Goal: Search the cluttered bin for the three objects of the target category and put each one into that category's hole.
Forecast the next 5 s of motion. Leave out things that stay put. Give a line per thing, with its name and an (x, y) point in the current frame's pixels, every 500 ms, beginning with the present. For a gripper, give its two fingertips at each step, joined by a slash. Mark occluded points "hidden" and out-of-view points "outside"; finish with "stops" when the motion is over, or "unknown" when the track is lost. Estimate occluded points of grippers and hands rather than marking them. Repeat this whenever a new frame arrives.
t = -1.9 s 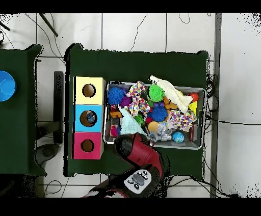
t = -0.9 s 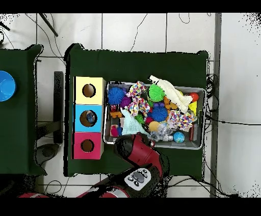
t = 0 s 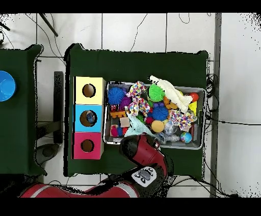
light blue cloth: (139, 131) (140, 131) (145, 131) (149, 127) (149, 123) (148, 121) (147, 121) (146, 121) (147, 121) stops
gripper: (158, 140)/(158, 140) (158, 139)/(158, 139) (160, 137)/(160, 137) (164, 125)/(164, 125) (165, 115)/(165, 115) (159, 110)/(163, 113) (156, 106)/(163, 110) (156, 106)/(163, 110) (158, 107)/(165, 111) (161, 109)/(168, 114) (159, 114)/(166, 119)

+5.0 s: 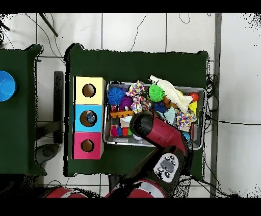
light blue cloth: (149, 121) (148, 122) (148, 123) (147, 123) (144, 124) (143, 122) (142, 117) (142, 113) stops
gripper: (159, 115)/(166, 119) (154, 117)/(161, 121) (155, 116)/(160, 120) (156, 119)/(157, 119) (150, 119)/(150, 119) (150, 114)/(150, 114) (151, 106)/(151, 107) (144, 98)/(151, 102) (143, 96)/(150, 100) (146, 96)/(153, 100) (154, 93)/(162, 98)

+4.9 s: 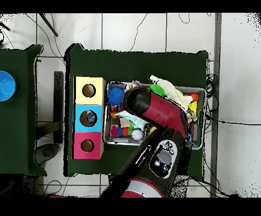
gripper: (153, 93)/(160, 98) (172, 97)/(179, 103) (179, 108)/(186, 114) (173, 111)/(180, 116) (169, 110)/(176, 115) (166, 109)/(173, 114) (165, 110)/(172, 115) (165, 110)/(172, 114) (163, 109)/(170, 114) stops

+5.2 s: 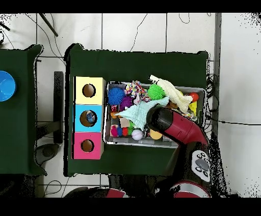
gripper: (163, 109)/(170, 114) (170, 110)/(177, 115) (179, 113)/(186, 117) (177, 113)/(183, 118) (174, 114)/(181, 118) (173, 114)/(179, 118) (172, 115)/(179, 119) (172, 115)/(179, 119) (170, 114)/(177, 118) (168, 112)/(175, 116) (166, 116)/(173, 120)

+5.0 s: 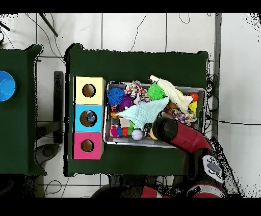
gripper: (166, 116)/(173, 120) (165, 119)/(171, 123) (166, 120)/(172, 124) (167, 120)/(172, 123) (169, 120)/(171, 122) (166, 121)/(168, 122) (161, 121)/(164, 122) (161, 120)/(163, 121) (160, 120)/(163, 122) (161, 121)/(163, 122) (164, 119)/(166, 120)

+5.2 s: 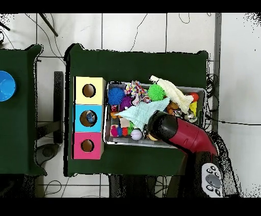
gripper: (165, 118)/(168, 119) (163, 117)/(166, 118) (157, 115)/(160, 116) (152, 111)/(155, 112) (148, 106)/(151, 108) (140, 103)/(143, 105) (131, 100)/(134, 102) (123, 100)/(126, 102) (113, 102)/(115, 104) (102, 102)/(104, 105) (93, 103)/(94, 106)

